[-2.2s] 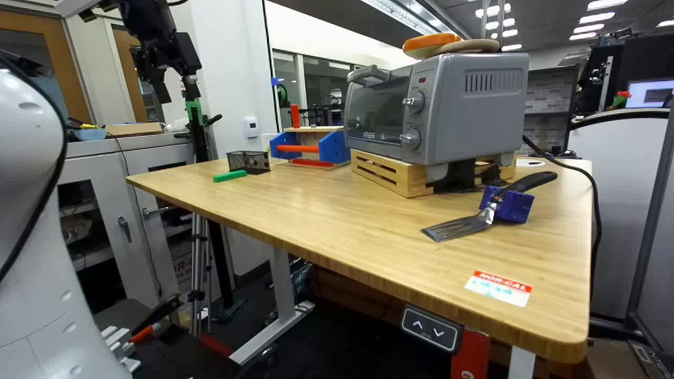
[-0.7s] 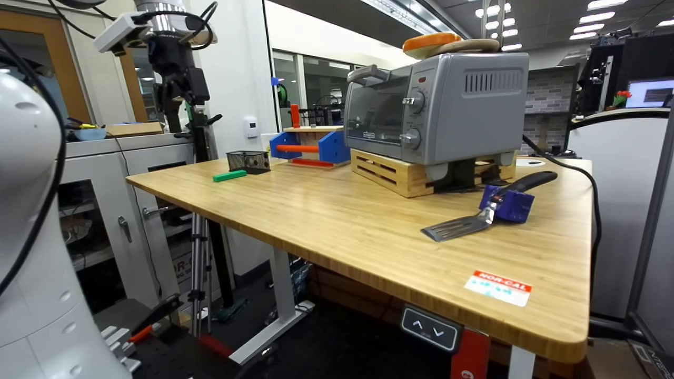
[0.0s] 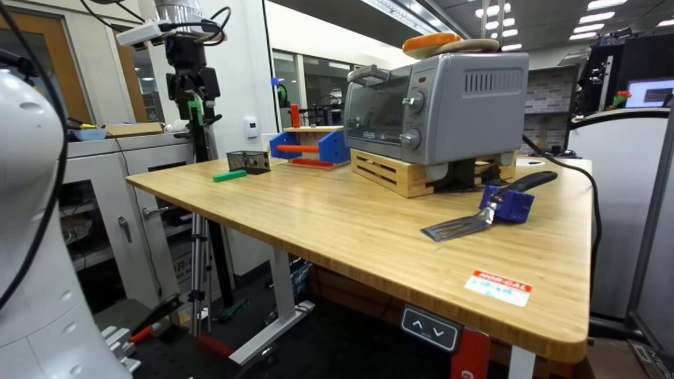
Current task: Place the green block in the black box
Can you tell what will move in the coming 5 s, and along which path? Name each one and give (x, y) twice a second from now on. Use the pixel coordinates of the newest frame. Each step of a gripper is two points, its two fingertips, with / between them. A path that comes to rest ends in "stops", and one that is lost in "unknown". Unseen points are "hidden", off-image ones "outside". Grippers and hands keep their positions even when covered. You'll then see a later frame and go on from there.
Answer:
gripper: (211, 119)/(188, 120) (210, 119)/(187, 120) (192, 116)/(173, 115) (207, 128)/(192, 129) (215, 132)/(200, 136) (220, 142)/(203, 139) (226, 145)/(208, 144) (223, 146)/(203, 147) (223, 146)/(203, 147) (209, 153)/(199, 160) (211, 146)/(202, 151)

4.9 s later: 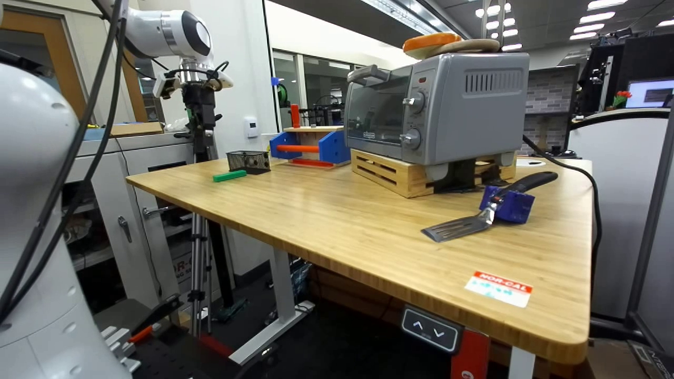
gripper: (209, 146)/(201, 151) (221, 155)/(212, 157) (226, 156)/(216, 157) (232, 161)/(224, 162) (233, 163)/(225, 164) (236, 168)/(226, 166) (237, 171)/(227, 169) (236, 174)/(226, 172) stops

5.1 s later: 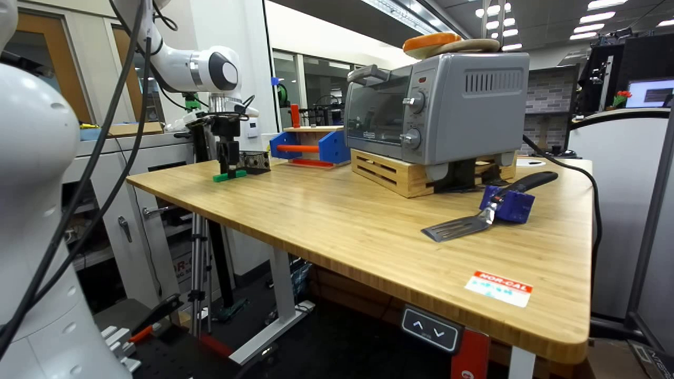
green block: (230, 176) (230, 176) (230, 176) (227, 170) (221, 160) (224, 148) (225, 143) (222, 139) (226, 137) (230, 137) (234, 137)
gripper: (232, 178)/(224, 175) (229, 178)/(226, 177) (229, 178)/(226, 177) (227, 173)/(225, 172) (220, 162)/(218, 163) (224, 150)/(222, 151) (225, 145)/(225, 146) (219, 140)/(220, 141) (225, 140)/(227, 141) (225, 138)/(229, 139) (229, 137)/(234, 137)

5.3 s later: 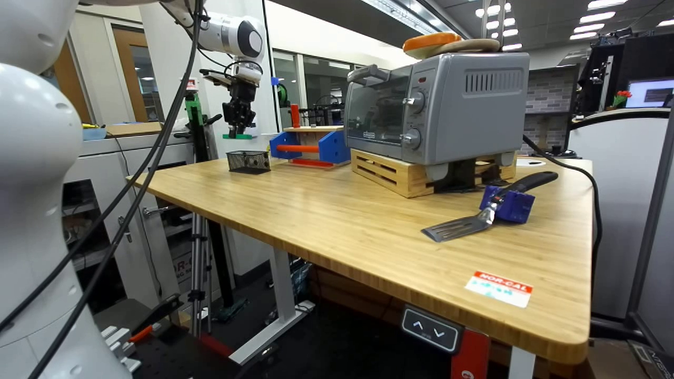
green block: (237, 137) (239, 141) (241, 146) (243, 148) (243, 149) (244, 151) (247, 158) (251, 165) stops
gripper: (233, 139)/(239, 140) (239, 143)/(245, 145) (238, 149)/(244, 150) (238, 151)/(245, 152) (239, 150)/(246, 151) (239, 153)/(246, 154) (240, 154)/(248, 155) (235, 150)/(254, 154) (234, 149)/(254, 153) (226, 144)/(241, 146) (217, 141)/(223, 143)

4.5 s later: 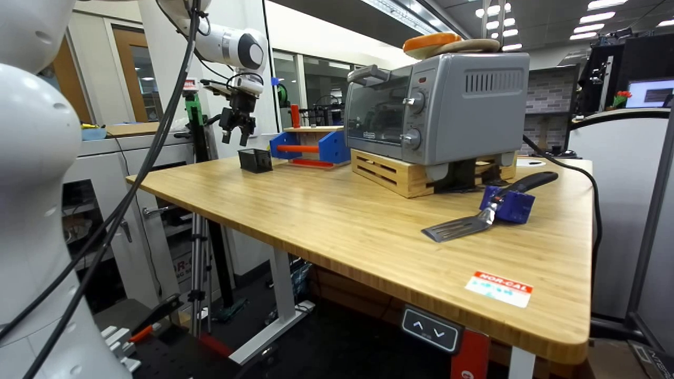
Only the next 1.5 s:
gripper: (227, 144)/(242, 146) (219, 140)/(225, 142) (206, 148)/(206, 152) (204, 150)/(203, 152)

